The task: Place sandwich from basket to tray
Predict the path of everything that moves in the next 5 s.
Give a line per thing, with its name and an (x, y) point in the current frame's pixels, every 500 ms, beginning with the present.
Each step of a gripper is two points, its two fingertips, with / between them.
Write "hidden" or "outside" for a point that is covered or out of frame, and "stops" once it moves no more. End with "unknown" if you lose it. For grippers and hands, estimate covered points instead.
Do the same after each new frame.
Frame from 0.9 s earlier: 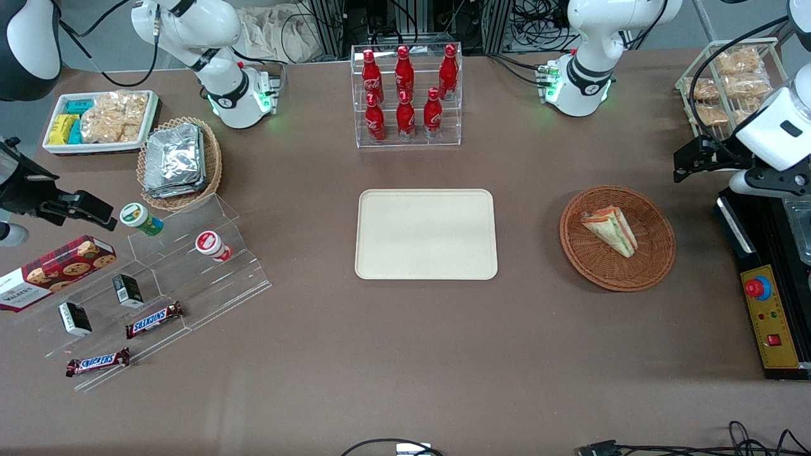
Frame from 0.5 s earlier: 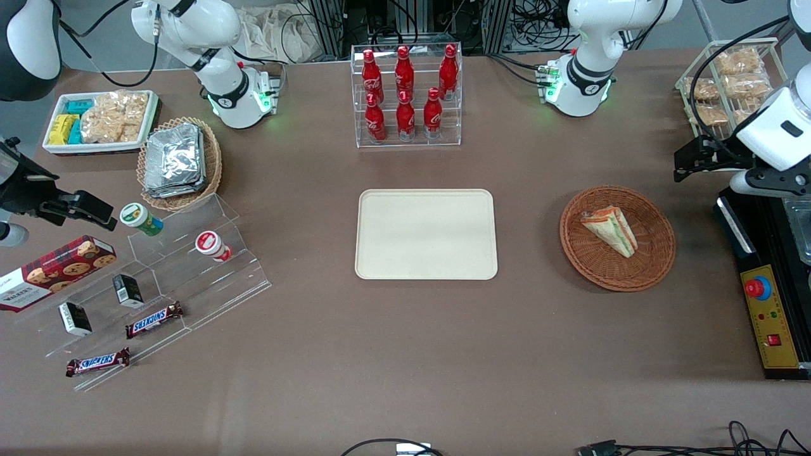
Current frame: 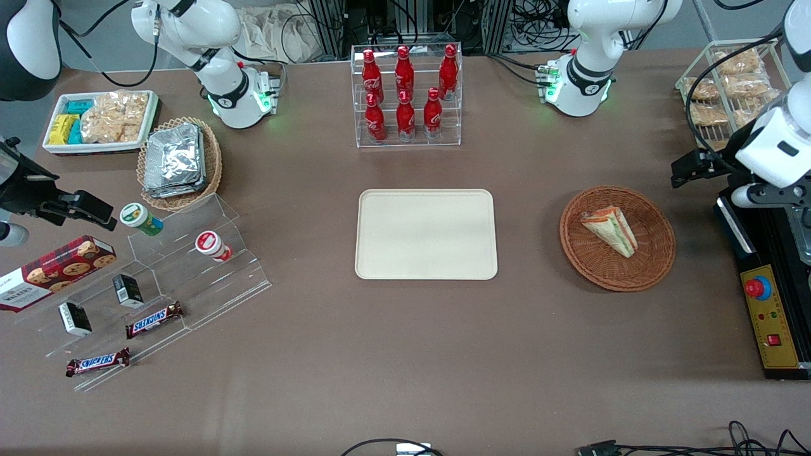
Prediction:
wrapped triangular sandwich: (612, 231) (612, 231) (612, 231) (612, 231) (612, 231) (612, 231) (613, 232) (629, 227) (606, 231) (580, 234) (536, 233)
gripper: (676, 183)/(728, 182) (654, 209)/(696, 198) (631, 219)/(663, 203) (617, 221)/(645, 204) (607, 226)/(632, 208) (600, 229)/(625, 212) (605, 229)/(616, 220) (622, 220)/(628, 217) (633, 215)/(640, 214) (573, 216)/(583, 217) (517, 207)/(525, 209)

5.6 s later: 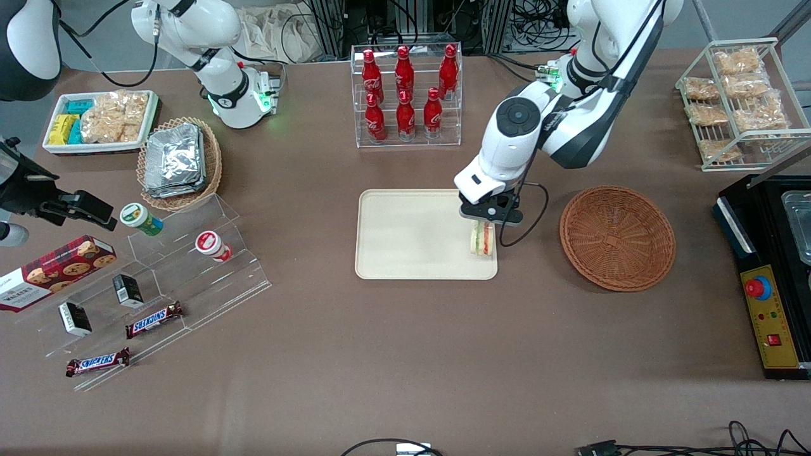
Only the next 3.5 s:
wrapped triangular sandwich: (482, 232) (474, 232) (467, 232) stops
gripper: (479, 214)/(487, 215) (467, 219)/(474, 220) (461, 222)/(469, 223) (456, 221)/(471, 223) (457, 231)/(491, 233) (494, 255)/(532, 248) (528, 268)/(568, 255) (555, 267)/(598, 256)

